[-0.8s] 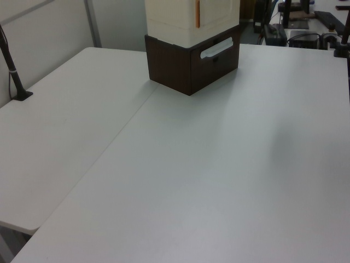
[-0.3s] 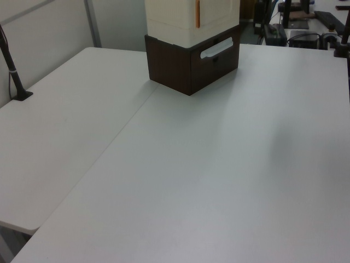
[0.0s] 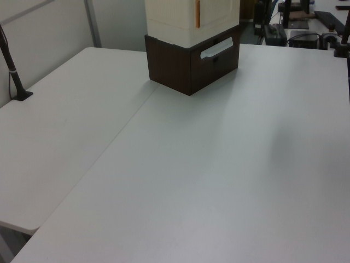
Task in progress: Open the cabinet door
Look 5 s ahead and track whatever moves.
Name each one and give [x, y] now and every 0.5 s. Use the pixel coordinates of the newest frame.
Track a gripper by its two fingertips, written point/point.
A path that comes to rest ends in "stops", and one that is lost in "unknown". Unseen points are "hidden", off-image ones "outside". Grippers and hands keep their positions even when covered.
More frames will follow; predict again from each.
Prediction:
gripper: [263, 24]/[258, 34] [263, 24]/[258, 34] [251, 10]/[245, 21] [232, 0]/[226, 7] outside/[205, 1] [203, 2]/[196, 4] outside/[194, 2] outside/[194, 2] [199, 1]/[194, 3] stops

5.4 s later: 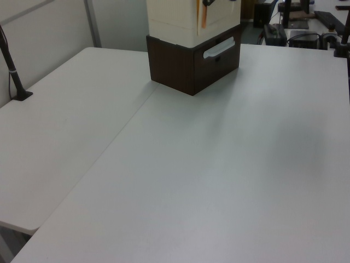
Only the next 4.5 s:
cream cabinet door with orange handle: [218, 10] [224, 12] [231, 13] [242, 13] [255, 11] [265, 9] [268, 8] stops
gripper: [206, 3]/[204, 3] [217, 4]/[215, 5] [235, 4]/[231, 5] [259, 2]/[251, 6] outside/[276, 1] outside outside outside [265, 15]/[257, 19] [261, 22]/[255, 29]

